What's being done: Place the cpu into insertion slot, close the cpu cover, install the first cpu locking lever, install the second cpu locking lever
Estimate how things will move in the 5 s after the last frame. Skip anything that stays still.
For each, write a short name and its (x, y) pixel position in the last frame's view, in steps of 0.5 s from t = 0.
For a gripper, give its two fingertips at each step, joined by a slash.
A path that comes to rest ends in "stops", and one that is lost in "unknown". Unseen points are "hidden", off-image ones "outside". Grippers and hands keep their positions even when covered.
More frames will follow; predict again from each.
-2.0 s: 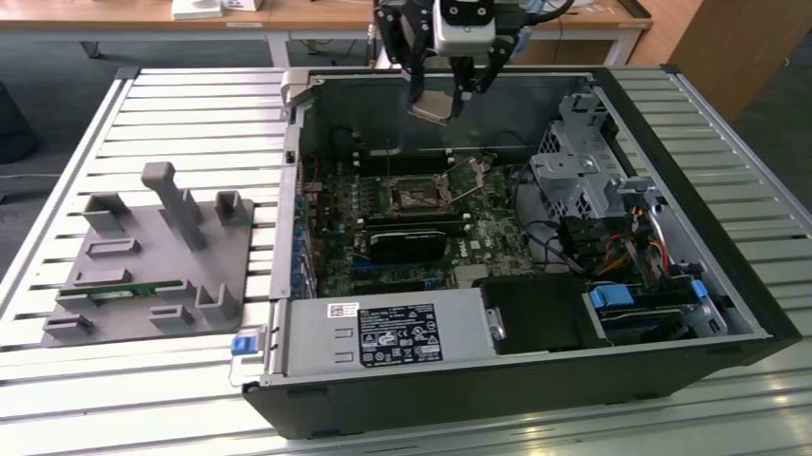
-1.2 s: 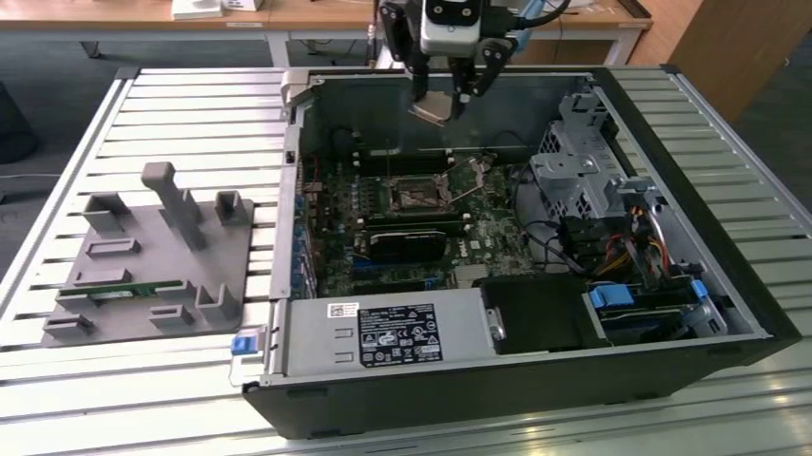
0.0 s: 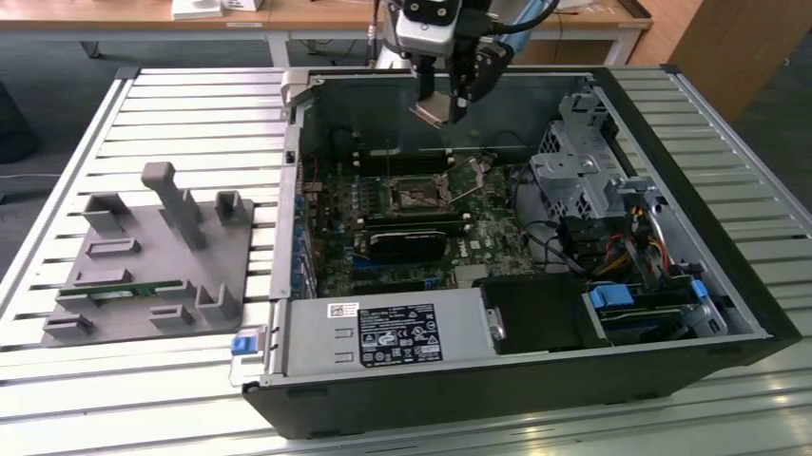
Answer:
CPU chip: (435, 109) (436, 110) (436, 111) (436, 112) (437, 113) (438, 115) (438, 118) (437, 122) (436, 125) (436, 129) (435, 132)
gripper: (454, 127)/(426, 109) (453, 128)/(428, 109) (453, 130)/(429, 110) (452, 132)/(431, 111) (452, 134)/(433, 112) (451, 136)/(435, 113) (451, 139)/(436, 116) (450, 142)/(437, 119) (448, 146)/(437, 122) (447, 149)/(437, 125) (444, 152)/(436, 129)

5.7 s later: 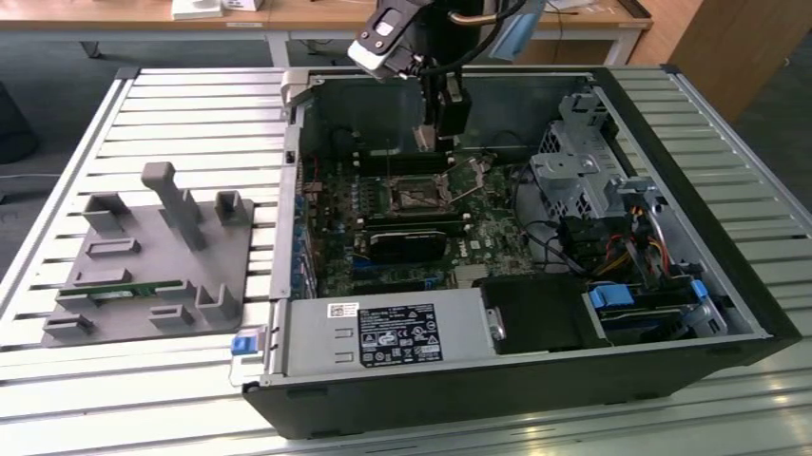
CPU chip: (434, 137) (433, 141) (432, 145) (431, 149) (431, 152) (431, 155) (430, 158) (429, 160) (427, 163) stops
gripper: (442, 157)/(433, 134) (441, 162)/(433, 139) (440, 166)/(432, 143) (439, 168)/(432, 146) (438, 172)/(431, 149) (437, 176)/(430, 153) (435, 178)/(429, 156) (434, 181)/(429, 158) (432, 183)/(427, 161) (429, 186)/(425, 164) (426, 188)/(422, 166)

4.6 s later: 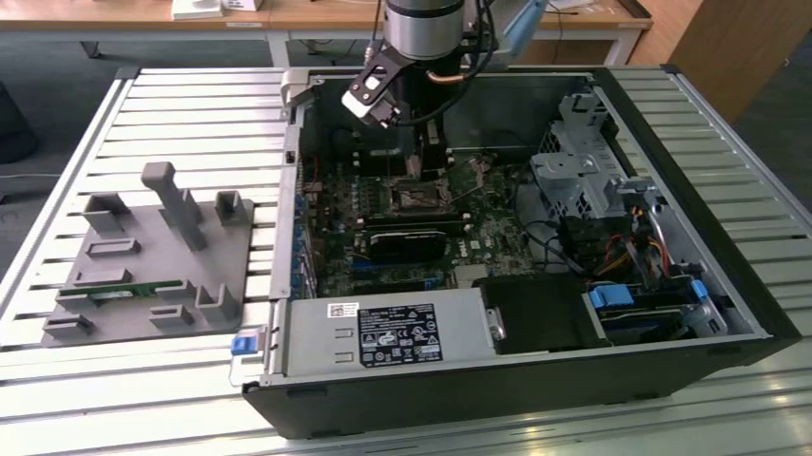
CPU chip: (425, 166) (424, 169) (423, 172) (422, 175) (421, 178) (421, 181) (420, 183) stops
gripper: (428, 186)/(424, 164) (426, 188)/(422, 166) (425, 192)/(421, 170) (424, 195)/(420, 173) (423, 199)/(419, 177) (422, 201)/(418, 179) (421, 203)/(417, 182) stops

